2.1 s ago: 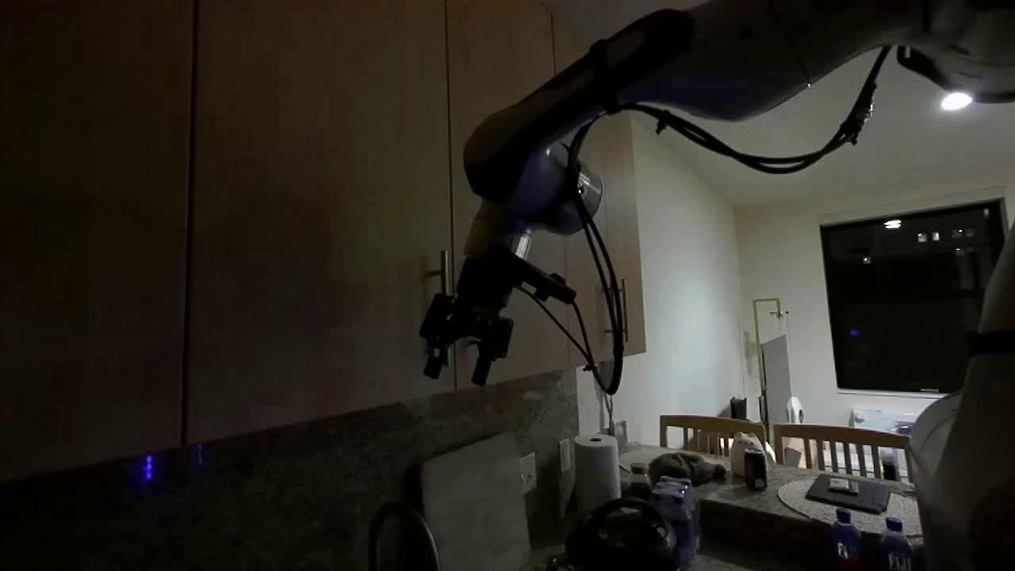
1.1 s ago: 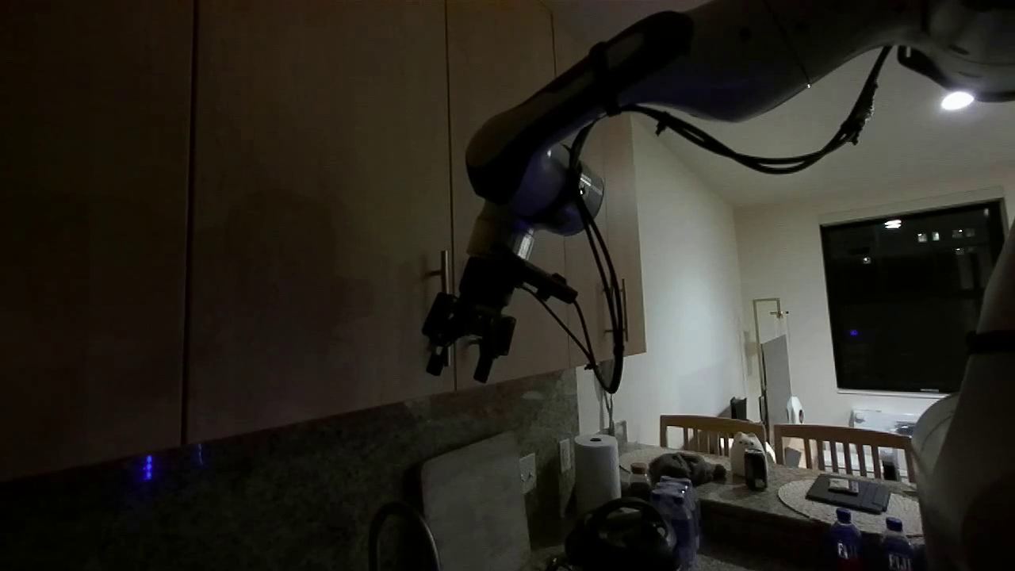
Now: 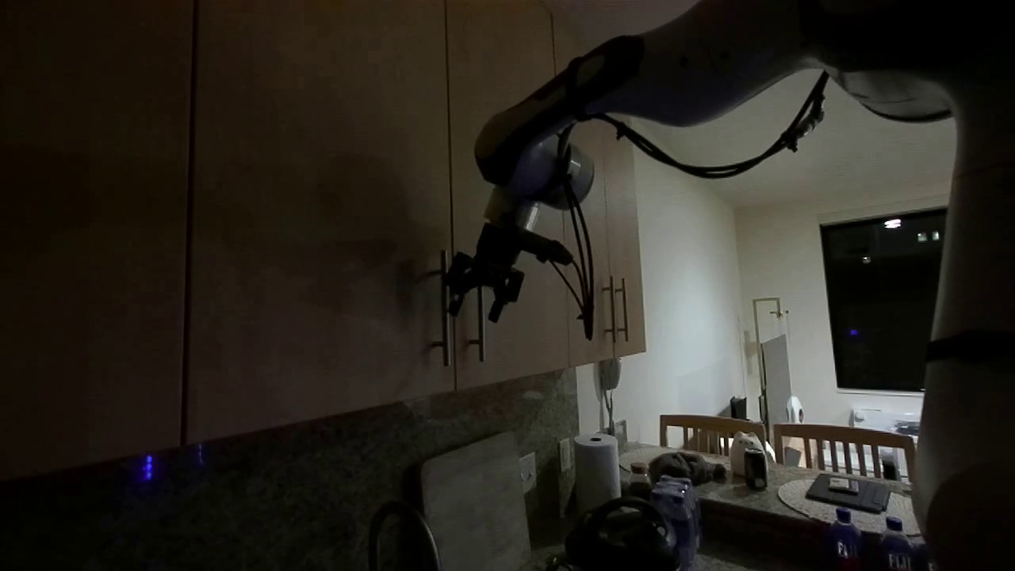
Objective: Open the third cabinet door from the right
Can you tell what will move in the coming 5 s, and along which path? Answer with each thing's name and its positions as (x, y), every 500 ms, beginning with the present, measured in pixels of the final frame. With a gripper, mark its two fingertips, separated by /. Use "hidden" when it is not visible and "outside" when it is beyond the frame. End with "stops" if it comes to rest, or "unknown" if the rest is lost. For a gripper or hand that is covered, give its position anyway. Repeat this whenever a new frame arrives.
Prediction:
gripper: (491, 321)/(454, 316) (553, 321)/(523, 319) (532, 308)/(506, 285) (515, 298)/(488, 261) (515, 297)/(488, 261) (515, 297)/(488, 261) (515, 295)/(489, 259) (534, 276)/(513, 242) (514, 278)/(495, 246) (508, 289)/(491, 262) (499, 312)/(491, 290)

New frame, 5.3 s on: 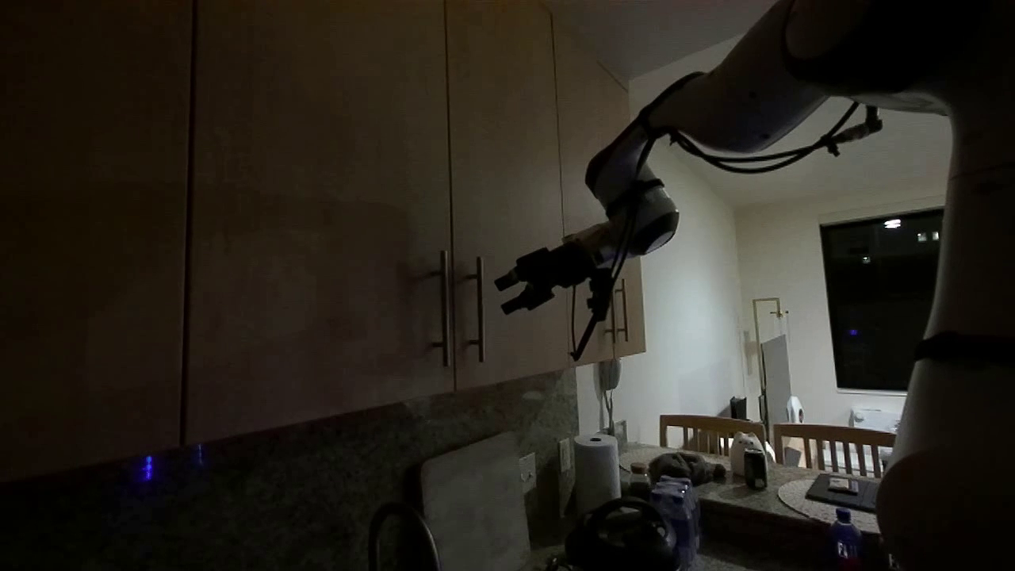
gripper: (503, 311)/(497, 289) (499, 322)/(490, 303) (487, 322)/(477, 308) (480, 311)/(474, 298) (473, 313)/(469, 298) (475, 316)/(473, 300) (482, 318)/(483, 300) (486, 318)/(492, 298) (489, 318)/(499, 298) (499, 317)/(513, 297) (515, 316)/(534, 296)

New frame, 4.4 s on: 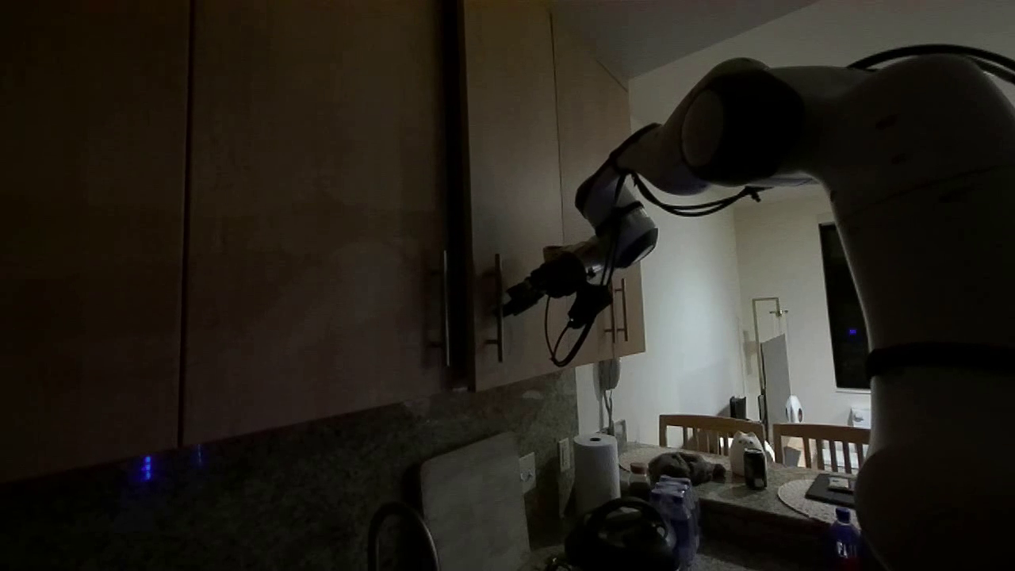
wooden cabinet door with bar handle: (514, 192) (522, 192) (530, 193) (539, 194) (553, 194) (567, 195) (582, 195) (592, 194) stops
gripper: (497, 317)/(510, 297) (511, 316)/(529, 296) (532, 315)/(556, 294) (545, 314)/(573, 291) (565, 313)/(599, 288) (592, 311)/(630, 288) (614, 310)/(655, 290) (633, 309)/(675, 291) (648, 294)/(686, 274) (653, 267)/(688, 244) (652, 248)/(683, 226)

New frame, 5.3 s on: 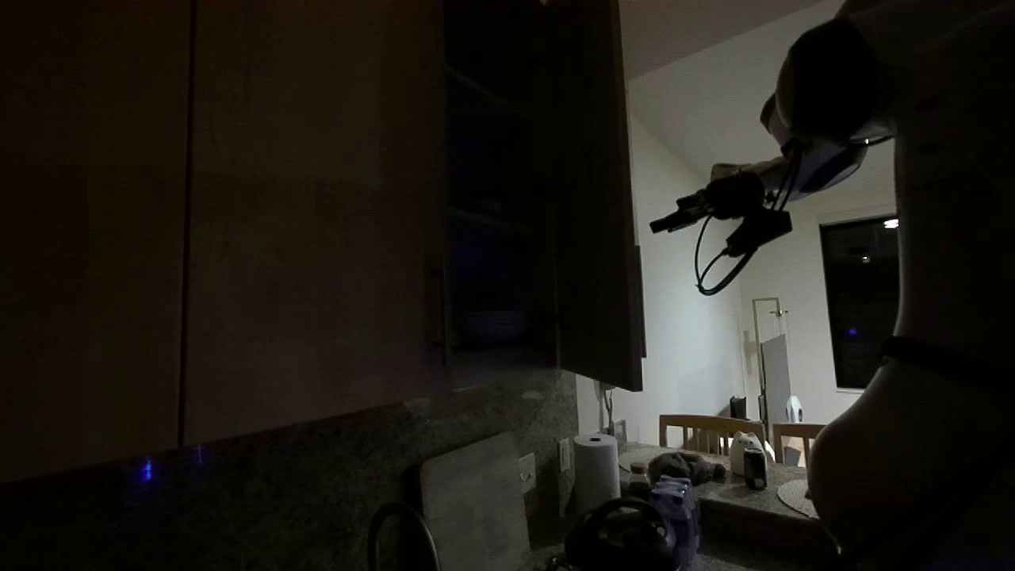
gripper: (653, 230)/(678, 208) (671, 189)/(680, 164) (682, 215)/(677, 192) (688, 280)/(670, 265) (680, 305)/(650, 298) (664, 310)/(629, 304) (629, 305)/(587, 304) (620, 288)/(568, 285) (609, 285)/(554, 284) (607, 273)/(554, 274) (612, 274)/(562, 276)

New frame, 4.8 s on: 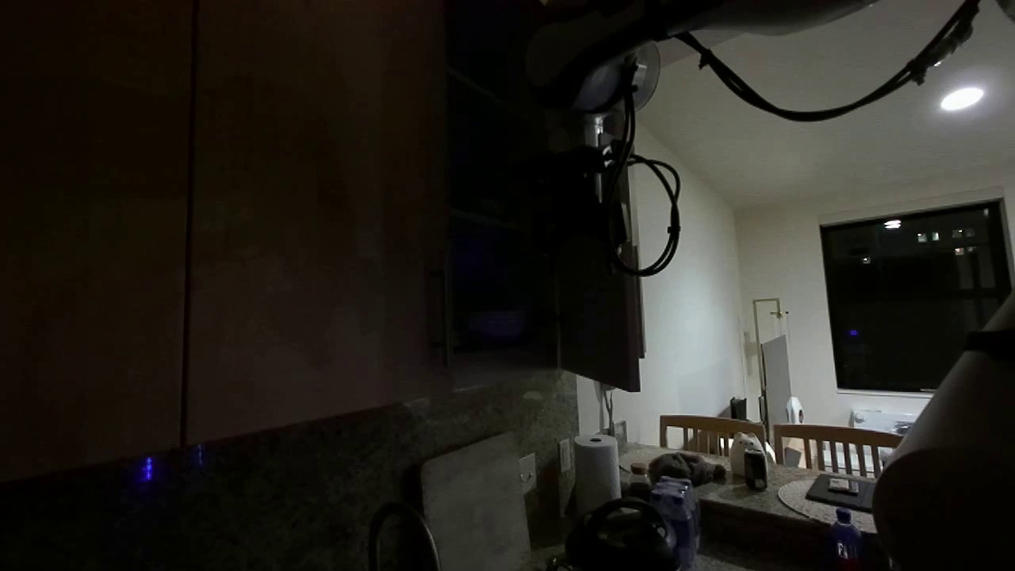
wooden cabinet door with bar handle: (593, 194) (593, 194) (597, 194) (607, 192) (622, 191) (634, 189) stops
gripper: (609, 272)/(558, 274) (627, 278)/(580, 280) (646, 270)/(603, 270) (662, 259)/(622, 261) (696, 258)/(658, 260) (717, 263)/(678, 262) (727, 269)/(688, 264) (731, 270)/(692, 264) (690, 299)/(649, 292) (630, 332)/(587, 323) (591, 362)/(546, 349)

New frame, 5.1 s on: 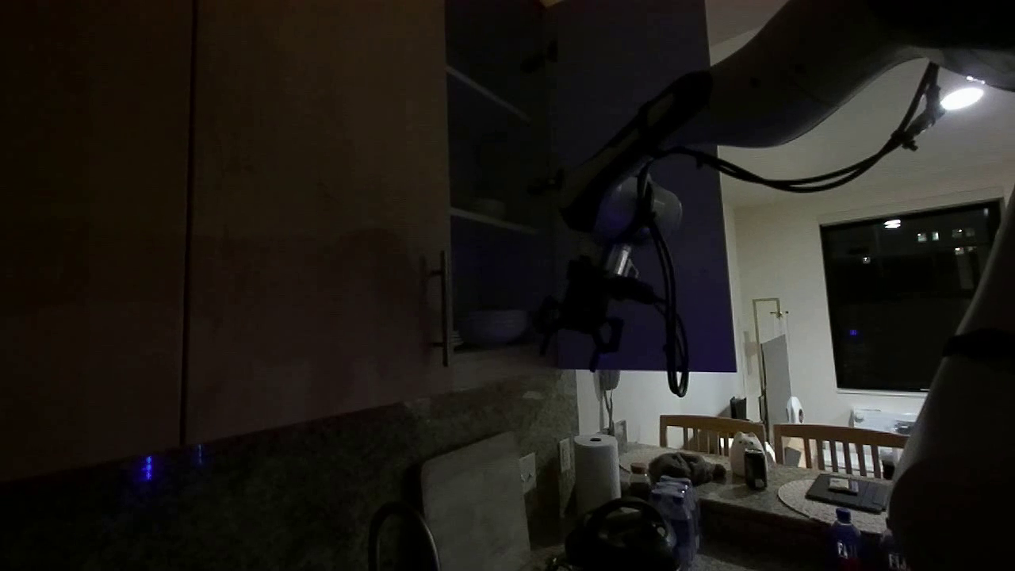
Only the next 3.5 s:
gripper: (590, 370)/(544, 356) (630, 395)/(579, 384) (714, 388)/(665, 391) (717, 378)/(685, 394) (688, 370)/(666, 388) (670, 365)/(654, 381) stops

